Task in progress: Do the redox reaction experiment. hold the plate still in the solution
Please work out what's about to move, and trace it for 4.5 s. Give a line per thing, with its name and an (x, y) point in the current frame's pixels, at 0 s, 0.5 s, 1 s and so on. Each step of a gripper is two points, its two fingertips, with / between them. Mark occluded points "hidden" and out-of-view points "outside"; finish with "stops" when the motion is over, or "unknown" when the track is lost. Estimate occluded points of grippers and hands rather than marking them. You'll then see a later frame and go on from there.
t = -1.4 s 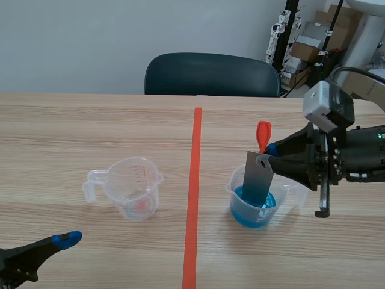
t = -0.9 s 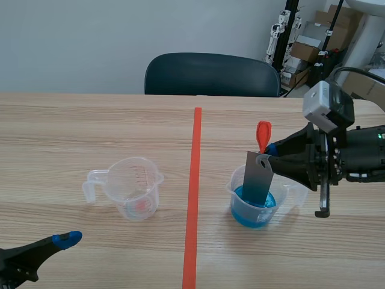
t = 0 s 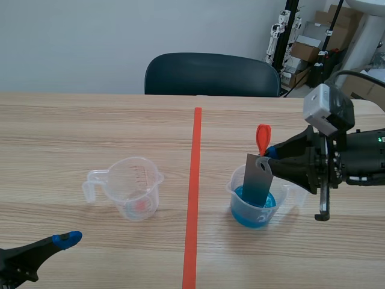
gray metal plate: (256, 182) (254, 187) (254, 188) (251, 188) stops
robot's right gripper: (263, 157)/(264, 156) (262, 166)/(262, 165) stops

